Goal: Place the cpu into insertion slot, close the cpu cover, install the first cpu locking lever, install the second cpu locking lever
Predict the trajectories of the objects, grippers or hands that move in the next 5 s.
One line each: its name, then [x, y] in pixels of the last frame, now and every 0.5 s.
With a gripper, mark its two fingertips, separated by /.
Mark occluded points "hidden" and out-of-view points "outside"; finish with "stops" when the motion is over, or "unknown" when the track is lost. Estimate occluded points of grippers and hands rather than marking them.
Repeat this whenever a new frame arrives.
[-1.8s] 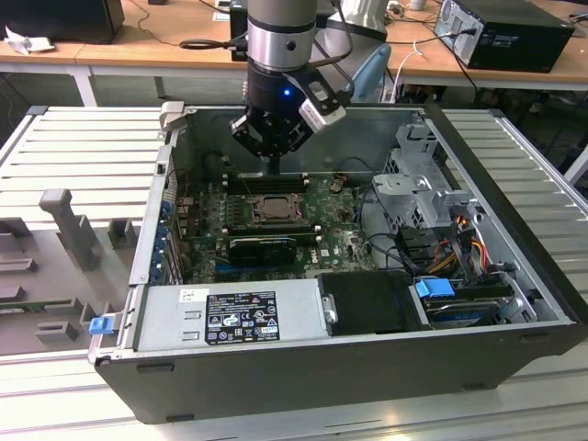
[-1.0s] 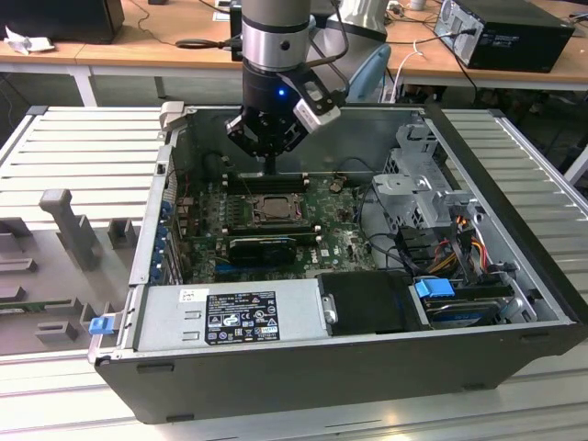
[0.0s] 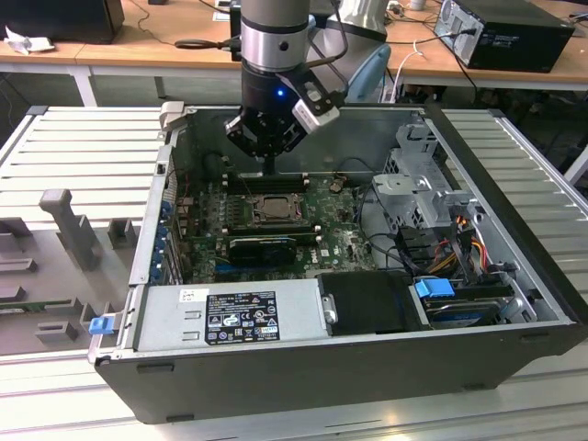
gripper: [267, 175]/[267, 175] [264, 176]/[263, 176] [255, 179]/[255, 179] [247, 181]/[247, 181] [229, 182]/[228, 182] [229, 178]/[228, 178] [230, 177]/[230, 177] [231, 177]/[231, 177] [235, 177]/[235, 177] [240, 177]/[239, 177] [245, 177]/[244, 177]

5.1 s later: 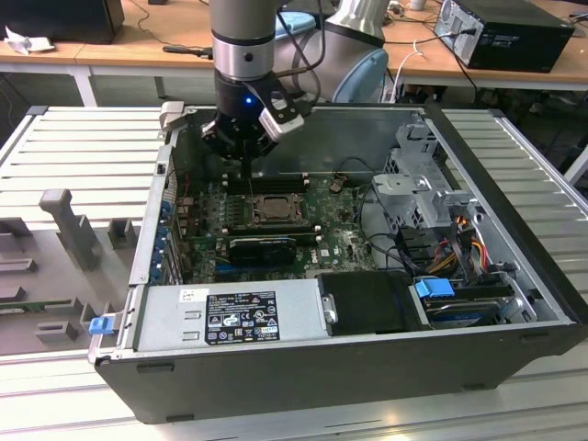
gripper: [245, 177]/[245, 177] [248, 177]/[248, 177] [251, 177]/[250, 177] [254, 177]/[253, 177] [257, 177]/[257, 177] [260, 177]/[260, 177] [266, 177]/[266, 177] [267, 177]/[266, 177] [262, 181]/[262, 181] [248, 183]/[247, 183] [241, 183]/[241, 183]

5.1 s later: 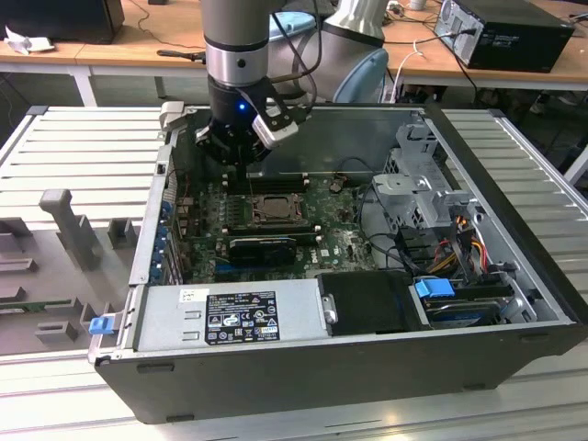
first metal CPU locking lever: [251, 186] [252, 185] [258, 185] [265, 186] [271, 186] stops
gripper: [241, 182]/[241, 182] [241, 178]/[241, 178] [248, 175]/[248, 175] [259, 176]/[259, 176] [269, 177]/[269, 177] [274, 176]/[274, 176] [275, 176]/[274, 176] [274, 181]/[274, 181] [276, 183]/[275, 183] [278, 184]/[277, 184] [280, 185]/[280, 185]

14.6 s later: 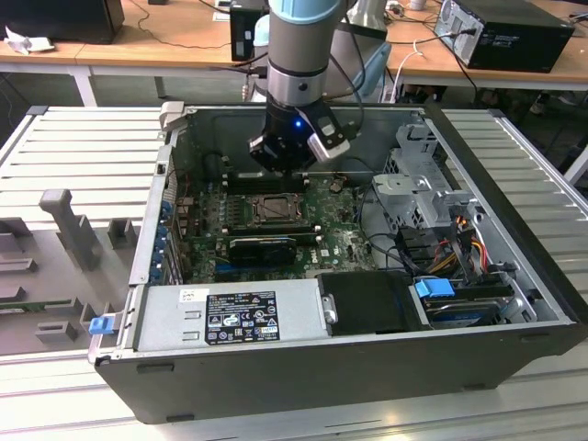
gripper: [285, 187]/[285, 187] [286, 174]/[285, 174] [287, 178]/[286, 178] [288, 186]/[288, 186] [289, 195]/[288, 195] [286, 198]/[286, 198] [286, 203]/[285, 203] [285, 211]/[285, 211] [277, 214]/[277, 214] [272, 216]/[271, 216] [268, 220]/[267, 220]

